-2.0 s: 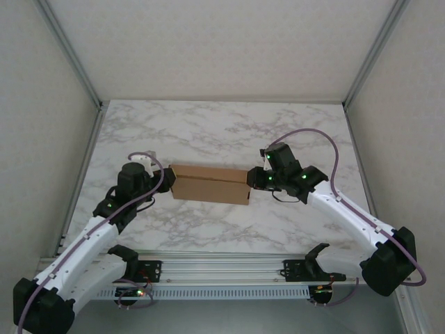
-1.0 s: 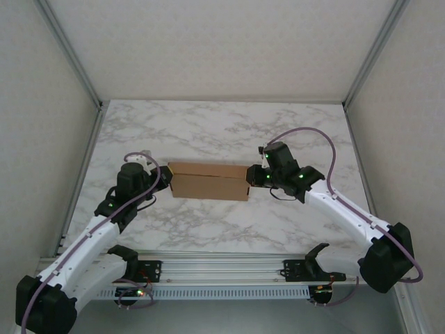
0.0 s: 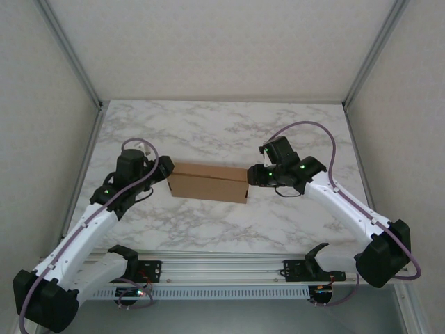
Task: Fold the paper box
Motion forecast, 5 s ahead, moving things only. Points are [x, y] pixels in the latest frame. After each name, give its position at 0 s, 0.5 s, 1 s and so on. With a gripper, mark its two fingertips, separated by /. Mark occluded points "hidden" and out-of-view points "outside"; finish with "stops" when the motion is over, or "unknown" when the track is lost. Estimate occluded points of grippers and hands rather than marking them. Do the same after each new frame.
brown cardboard box: [208, 183] [208, 183] [209, 183] [211, 182] [212, 181] [215, 181] [217, 183] stops
robot's left gripper: [159, 166]/[169, 161] [160, 173]/[167, 169] [162, 175]/[168, 171] [163, 175]/[169, 171] [170, 177]/[175, 173] [172, 180]/[177, 176] [173, 181]/[178, 177] [174, 181]/[179, 177] [174, 181]/[179, 177] [174, 181]/[180, 177] [170, 167]/[180, 163]
robot's right gripper: [250, 178]/[260, 179] [249, 178]/[258, 179] [248, 177]/[259, 178] [241, 170]/[252, 174] [245, 162]/[253, 165] [248, 161]/[254, 163] [252, 166]/[259, 168] [254, 168]/[262, 171] [258, 176]/[266, 178] stops

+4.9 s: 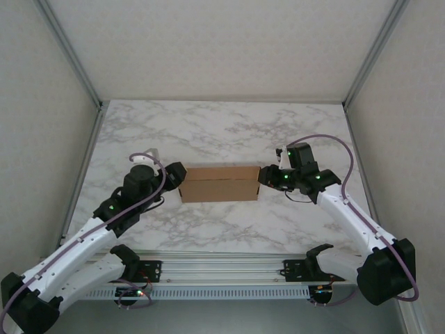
brown cardboard box: [219, 184] [218, 184] [218, 184] [221, 187] [219, 188] [218, 191] [218, 191] [219, 182] [220, 174] [220, 167] [220, 167]
robot's left gripper: [171, 170]/[182, 165] [173, 183]/[180, 179] [175, 181]/[178, 179] [177, 190]/[179, 188] [179, 209]/[181, 208] [171, 207]/[183, 200] [171, 193]/[181, 188] [182, 180]/[188, 177] [181, 169]/[195, 162] [131, 139]/[154, 129] [113, 171]/[137, 162]
robot's right gripper: [259, 178]/[264, 180] [258, 178]/[263, 179] [258, 180]/[263, 181] [258, 194]/[263, 195] [260, 210]/[265, 212] [260, 209]/[272, 212] [255, 200]/[265, 203] [252, 181]/[258, 184] [252, 172]/[263, 177] [272, 137]/[295, 141] [272, 166]/[297, 161]

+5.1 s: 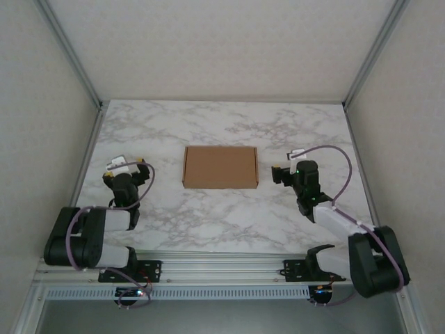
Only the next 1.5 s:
robot's right gripper: [277, 166]/[302, 162] [290, 162]/[313, 163] stops

